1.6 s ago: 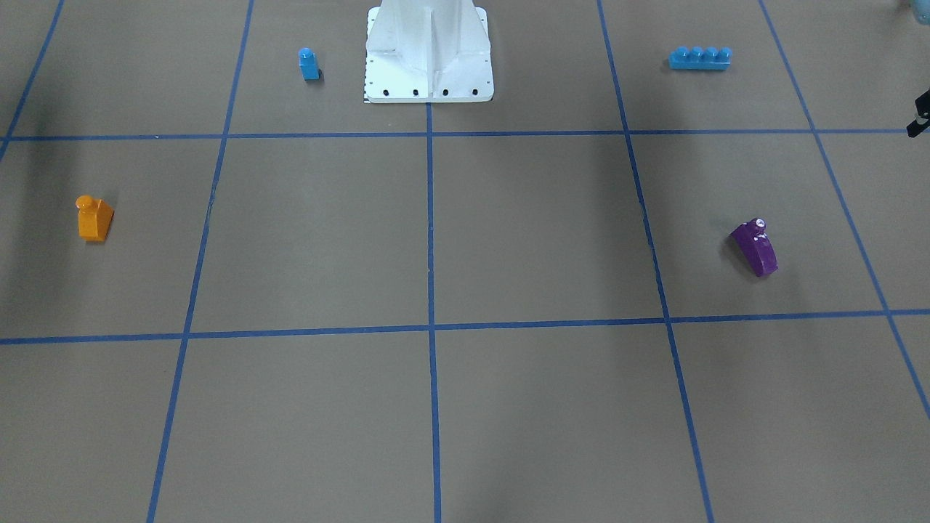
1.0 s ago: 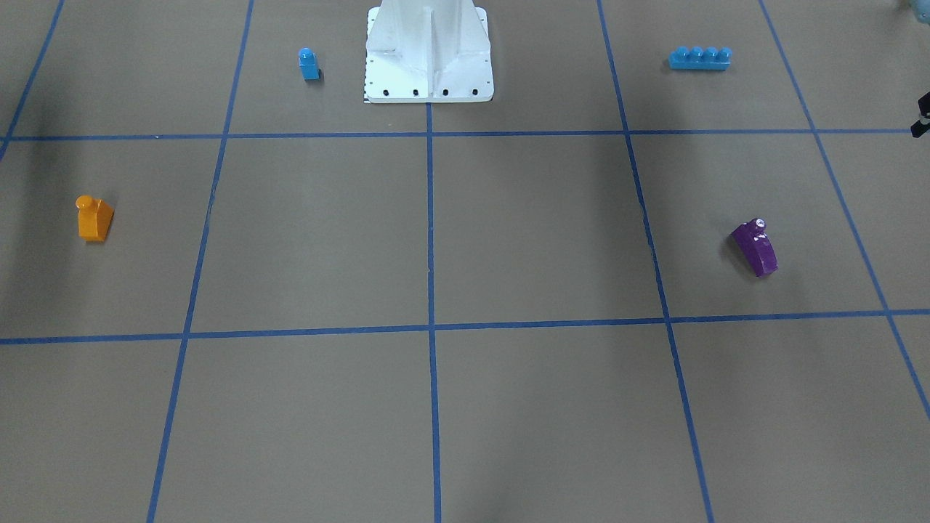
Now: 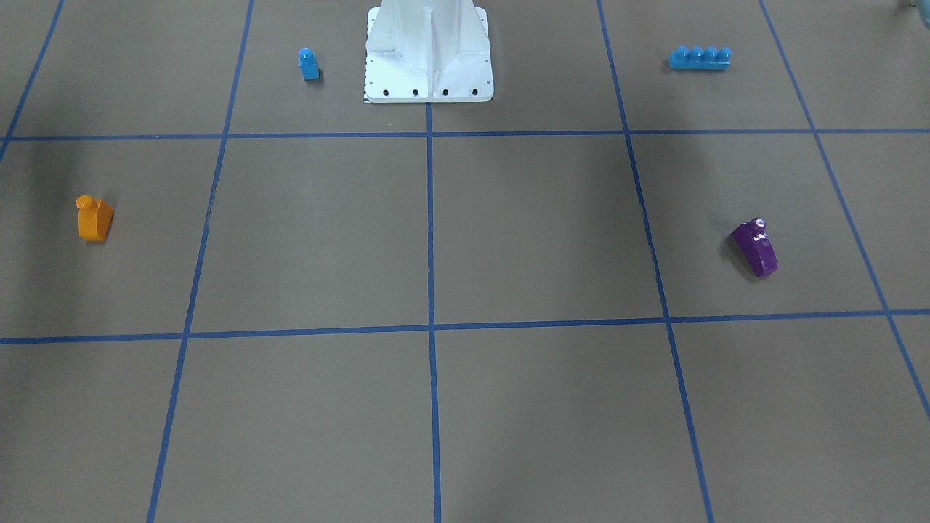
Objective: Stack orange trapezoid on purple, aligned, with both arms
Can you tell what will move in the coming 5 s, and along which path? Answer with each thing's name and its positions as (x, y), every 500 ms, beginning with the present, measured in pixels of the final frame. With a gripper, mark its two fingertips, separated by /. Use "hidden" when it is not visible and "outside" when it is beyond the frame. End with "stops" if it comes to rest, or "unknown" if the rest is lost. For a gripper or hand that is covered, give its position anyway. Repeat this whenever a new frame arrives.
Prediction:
purple trapezoid block: (754, 247) (754, 247) (754, 247) (754, 247) (754, 247) (750, 248) (738, 251) (727, 254) (660, 254) (559, 251) (459, 249)
robot's left gripper: outside outside (915, 206)/(856, 201) (813, 218)/(762, 224) (786, 221)/(740, 226) (773, 228)/(729, 233) (760, 235)/(733, 237) (739, 243)/(722, 243) (660, 245)/(642, 245) (532, 232)/(513, 230) (459, 236)/(440, 235)

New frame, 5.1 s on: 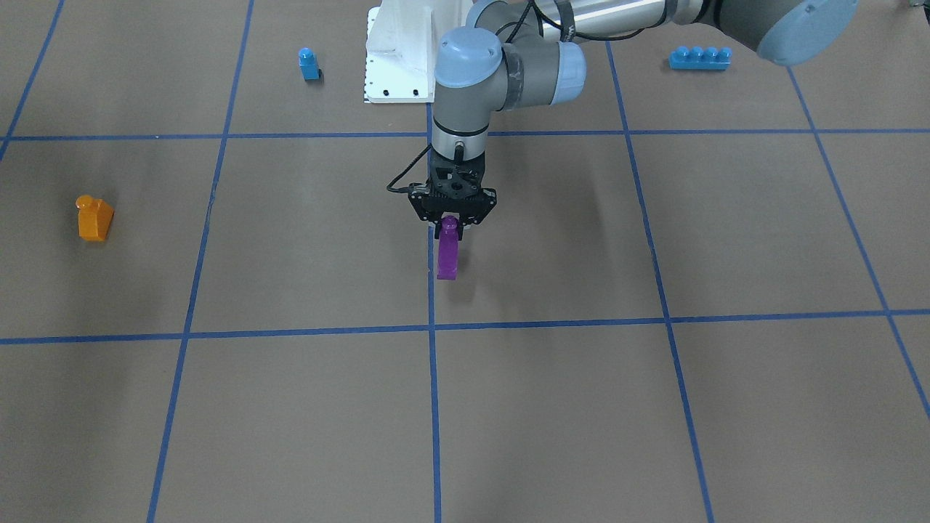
purple trapezoid block: (448, 248) (443, 245) (438, 241) (434, 238) stops
robot's left gripper: (455, 236)/(436, 235) (442, 229)/(424, 227) (442, 228)/(424, 226) (441, 226)/(423, 224) (440, 224)/(422, 222) (440, 223)/(422, 221) (446, 221)/(412, 217) (464, 199)/(410, 189) (610, 183)/(552, 166) (740, 195)/(678, 175) (750, 189)/(688, 169)
robot's right gripper: outside outside outside outside outside outside outside outside (36, 215)/outside (78, 208)/(24, 213) (111, 218)/(64, 219)

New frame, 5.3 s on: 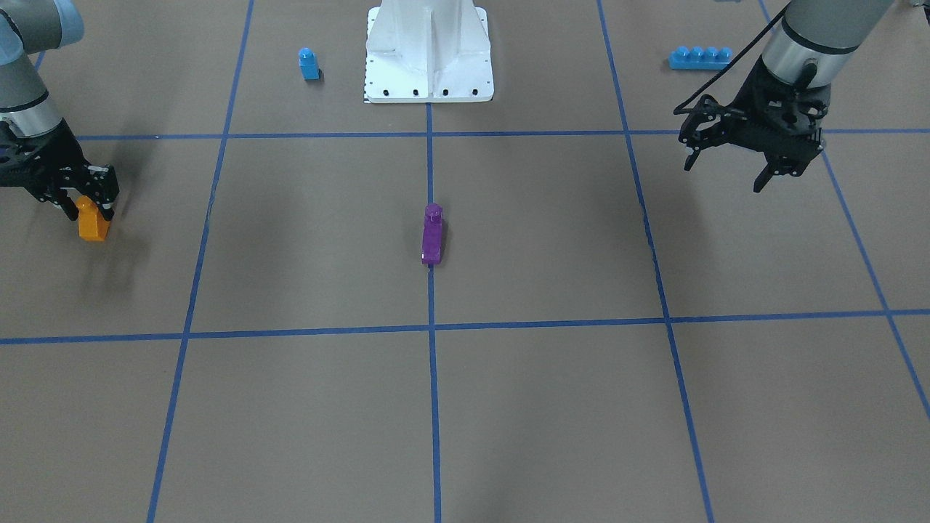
orange trapezoid block: (94, 219) (97, 219) (139, 222) (205, 227) (271, 232) (345, 224) (421, 214) stops
robot's left gripper: (751, 188)/(688, 167) (750, 188)/(688, 167) (762, 182)/(700, 167) (833, 174)/(769, 165) outside/(896, 144) outside/(929, 139) stops
robot's right gripper: (112, 221)/(80, 221) (109, 221)/(86, 221) (121, 219)/(102, 220) (180, 235)/(161, 237) (276, 232)/(255, 235) (392, 200)/(371, 200) (439, 211)/(419, 209) stops

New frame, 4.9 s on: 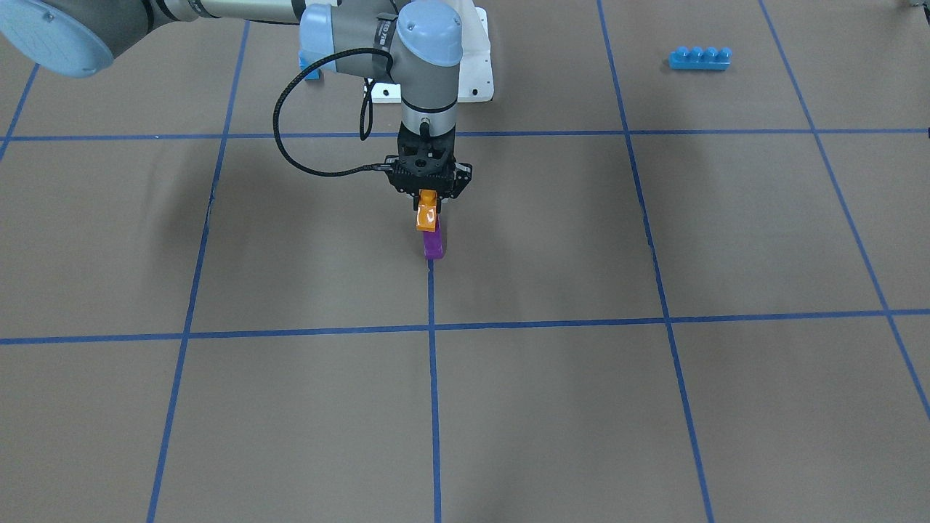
robot's left gripper: outside/(927, 136) outside/(927, 136) outside/(927, 136) outside/(927, 136) outside/(928, 135) outside outside stops
robot's right gripper: (441, 209)/(422, 207) (441, 209)/(422, 208) (441, 209)/(423, 207) (449, 213)/(416, 213) (461, 206)/(409, 208) (416, 198)/(355, 203) (237, 207)/(166, 223) outside outside outside outside

